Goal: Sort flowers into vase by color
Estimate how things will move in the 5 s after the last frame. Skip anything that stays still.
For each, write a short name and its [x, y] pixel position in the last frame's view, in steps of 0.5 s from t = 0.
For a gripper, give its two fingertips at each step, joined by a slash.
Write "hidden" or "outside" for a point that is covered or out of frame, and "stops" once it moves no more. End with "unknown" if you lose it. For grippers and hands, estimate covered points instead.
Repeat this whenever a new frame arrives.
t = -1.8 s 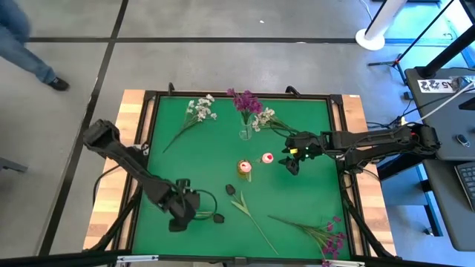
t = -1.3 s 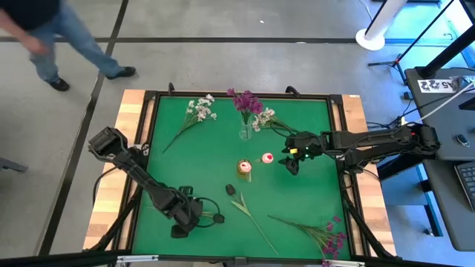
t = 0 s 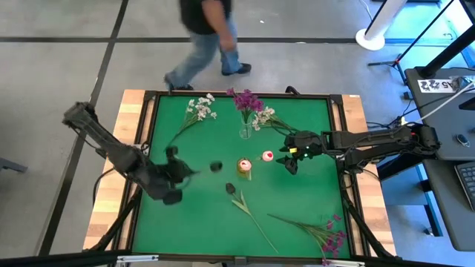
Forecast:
black tulip: [195, 173] [197, 136] [201, 113] [208, 108] [215, 104] [226, 102] [239, 101] [240, 102] [240, 102] [237, 109] [235, 118]
robot's left gripper: [194, 172]/[194, 172] [192, 130]/[192, 130] [208, 112]/[208, 112] [223, 106]/[223, 106] [227, 106]/[227, 106] [233, 103]/[233, 103] [242, 99]/[242, 99] [243, 102]/[243, 103] [243, 103]/[243, 103] [245, 107]/[246, 114] [237, 106]/[241, 116]
robot's right gripper: [276, 161]/[280, 151] [276, 152]/[281, 142] [276, 148]/[282, 139] [274, 145]/[280, 135] stops

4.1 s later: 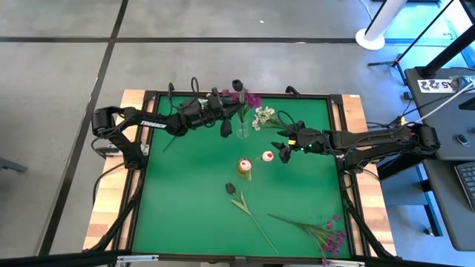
black tulip: [240, 102] [237, 111] [235, 118] stops
robot's left gripper: [243, 104]/[244, 105] [244, 107]/[247, 115] [235, 106]/[239, 117] [212, 108]/[217, 118] [202, 135]/[204, 146] [203, 163]/[203, 174] [204, 162]/[204, 173] stops
robot's right gripper: [271, 142]/[278, 133] [271, 142]/[278, 133] [271, 143]/[277, 134] [275, 155]/[279, 146] [284, 178]/[287, 168] [277, 195]/[278, 183] [260, 210]/[263, 198] [248, 214]/[252, 201] [278, 217]/[282, 205] [300, 232]/[305, 219] [307, 236]/[312, 224]

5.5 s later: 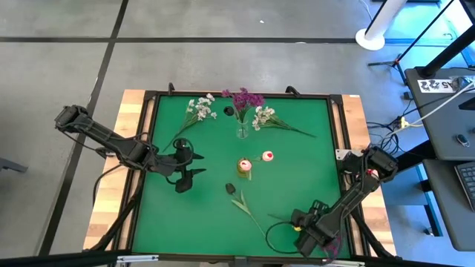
purple flower bunch: [320, 234] [320, 234] [321, 219] [320, 185] [317, 155] [299, 135] [270, 122] [259, 120] stops
robot's left gripper: [204, 159]/[205, 169] [205, 159]/[206, 170] [205, 159]/[207, 170] [207, 159]/[208, 170] [212, 156]/[212, 168] [212, 141]/[214, 154] [219, 119]/[220, 130] [228, 112]/[230, 122] [242, 111]/[242, 123] [246, 111]/[247, 119] [246, 113]/[246, 113]
robot's right gripper: [307, 231]/[312, 220] [307, 224]/[309, 221] [309, 210]/[310, 209] [310, 179]/[311, 179] [304, 147]/[304, 147] [296, 118]/[296, 118] [263, 113]/[263, 112] [253, 112]/[253, 112] [250, 114]/[250, 114] stops

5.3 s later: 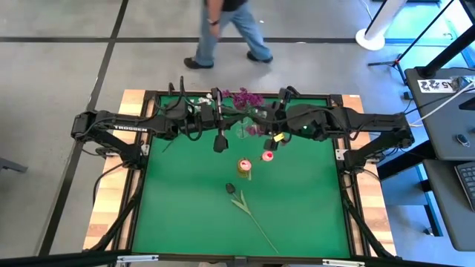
purple flower bunch: [255, 119] [256, 117] [246, 103] [243, 97] [246, 99] [251, 99] [258, 95] [263, 89] [267, 83] [275, 82] [284, 86]
robot's left gripper: [246, 113]/[246, 113] [241, 113]/[241, 113] [234, 111]/[234, 111] [238, 109]/[238, 109] [239, 117]/[239, 117] [242, 123]/[242, 123] [241, 121]/[242, 122] [240, 114]/[243, 123] [228, 112]/[234, 124] [209, 127]/[213, 139] [206, 146]/[206, 158]
robot's right gripper: [254, 119]/[257, 110] [269, 122]/[275, 106] [245, 136]/[248, 120] [240, 117]/[240, 107] [256, 105]/[250, 99] [255, 106]/[250, 100] [254, 102]/[254, 101] [260, 97]/[260, 97] [263, 93]/[262, 93] [264, 87]/[264, 87] [278, 98]/[278, 98]

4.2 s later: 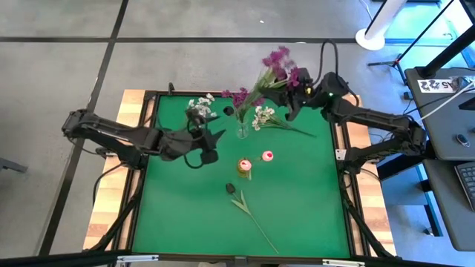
purple flower bunch: [269, 80] [278, 84] [281, 88] [262, 95] [252, 104] [251, 109] stops
robot's left gripper: [219, 117]/[224, 129] [208, 138]/[210, 150] [205, 147]/[205, 159] [205, 147]/[205, 158] [205, 147]/[205, 158] [205, 147]/[205, 158] [205, 148]/[205, 158] [205, 156]/[203, 167] stops
robot's right gripper: [261, 88]/[261, 88] [271, 89]/[271, 89] [271, 102]/[271, 102] [256, 103]/[257, 103] [248, 112]/[248, 112] [252, 117]/[253, 109] [271, 118]/[274, 104] [292, 143]/[294, 131] [293, 176]/[295, 162] [266, 207]/[268, 194] [250, 214]/[253, 201]

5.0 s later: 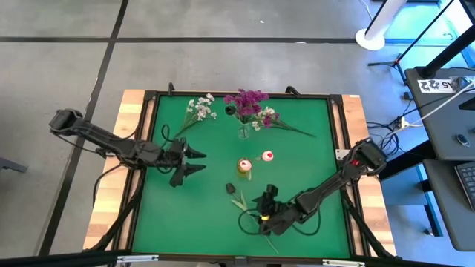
black tulip: [245, 210] [246, 209] [247, 208] [249, 207] [252, 208] [257, 212] [258, 212] [255, 214] [266, 193] [280, 166] [295, 139]
robot's right gripper: [250, 214]/[253, 201] [247, 216]/[250, 204] [250, 213]/[254, 202] [254, 213]/[256, 207] [260, 212]/[260, 211] [268, 220]/[269, 216] [274, 218]/[275, 214] [270, 214]/[271, 214] [268, 203]/[268, 203] [275, 197]/[275, 197] [288, 137]/[288, 137]

